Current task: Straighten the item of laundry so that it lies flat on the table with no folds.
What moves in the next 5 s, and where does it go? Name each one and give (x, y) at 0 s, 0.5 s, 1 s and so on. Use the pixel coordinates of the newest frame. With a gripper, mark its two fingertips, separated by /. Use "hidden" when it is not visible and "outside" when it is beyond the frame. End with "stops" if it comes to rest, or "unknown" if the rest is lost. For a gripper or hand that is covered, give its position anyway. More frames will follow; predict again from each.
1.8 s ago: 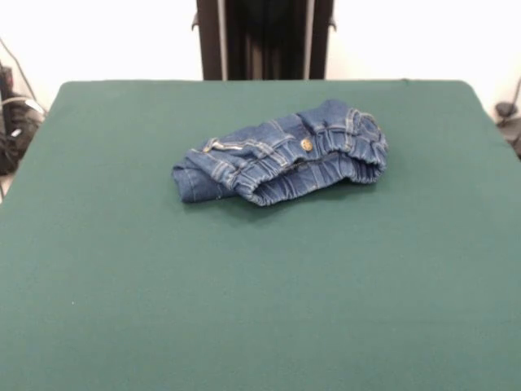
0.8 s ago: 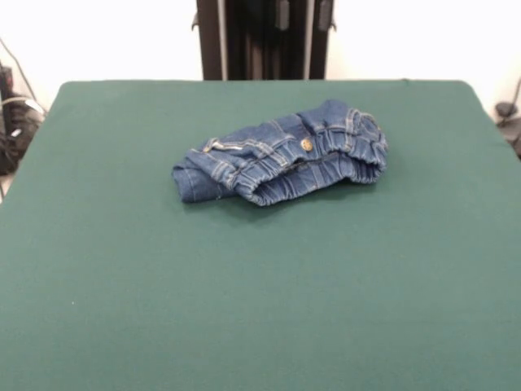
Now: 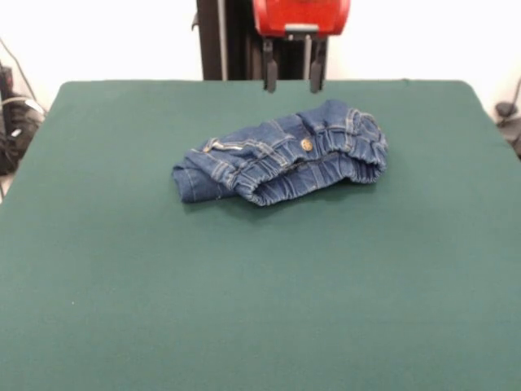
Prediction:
red robot gripper with black fingers: (270, 91)/(315, 92) (279, 130)/(326, 129) (292, 158)/(340, 157) (308, 163)/(354, 160) (297, 161)/(343, 158) (282, 167)/(326, 171) (297, 188)/(341, 208) (268, 204)/(306, 235) (290, 150)/(319, 184) (331, 110)/(357, 145) (354, 112)/(382, 147)

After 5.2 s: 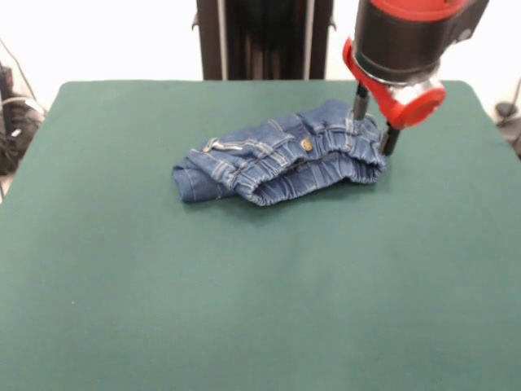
red robot gripper with black fingers: (358, 119)/(386, 154) (345, 149)/(368, 185) (335, 162)/(357, 200) (324, 165)/(344, 200) (318, 161)/(335, 197) (314, 161)/(331, 196) (316, 175)/(335, 211) (318, 183)/(339, 217) (327, 165)/(348, 200) (325, 144)/(344, 181) (323, 144)/(341, 181)

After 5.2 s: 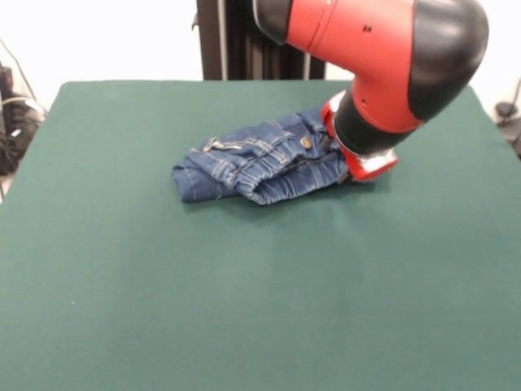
blue denim jeans: (283, 155) (282, 154) (282, 153) (281, 151) (281, 150) (280, 149) (278, 146) (276, 143) (275, 144) (275, 145) (275, 149)
red robot gripper with black fingers: (322, 147)/(340, 182) (317, 152)/(332, 187) (310, 155)/(326, 189) (305, 154)/(320, 188) (302, 154)/(317, 187) (300, 153)/(315, 187) (296, 150)/(310, 183) (289, 146)/(304, 180) (289, 151)/(298, 169) (290, 152)/(296, 166) (289, 160)/(295, 173)

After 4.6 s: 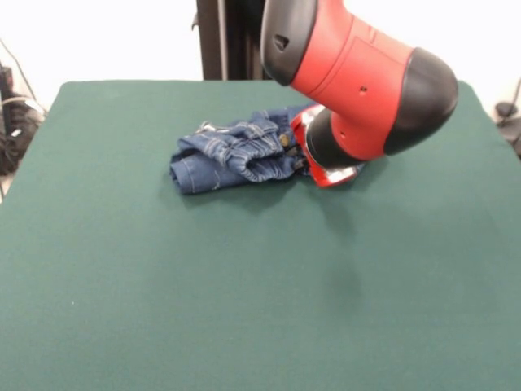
blue denim jeans: (275, 145) (275, 150) (275, 156) (276, 167) (279, 187) (286, 207) (292, 217) (297, 228) (303, 241) (314, 252) (336, 265)
red robot gripper with black fingers: (290, 152)/(296, 166) (289, 162)/(295, 175) (290, 171)/(294, 184) (292, 188)/(295, 200) (295, 220)/(298, 232) (312, 244)/(317, 256) (330, 257)/(336, 268) (344, 270)/(351, 281) (359, 287)/(367, 298) (384, 293)/(393, 304) (425, 283)/(436, 293)

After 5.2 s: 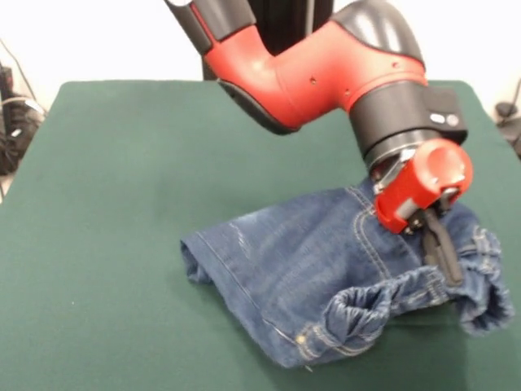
blue denim jeans: (347, 270) (381, 287) (393, 290) (411, 297) (430, 302) (454, 312) (476, 322) (487, 327) (496, 330) (504, 332) (509, 333)
red robot gripper with black fingers: (444, 277)/(456, 286) (503, 262)/(517, 269) outside outside outside outside outside outside outside outside outside

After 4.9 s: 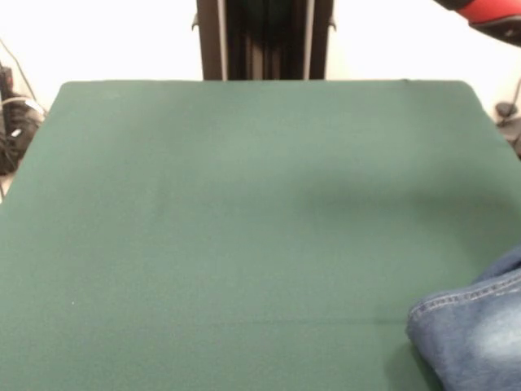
blue denim jeans: (510, 334) (506, 327) (501, 308) (510, 269) (510, 211) (501, 154) (477, 116) (413, 84) (309, 58) (271, 46) (229, 42)

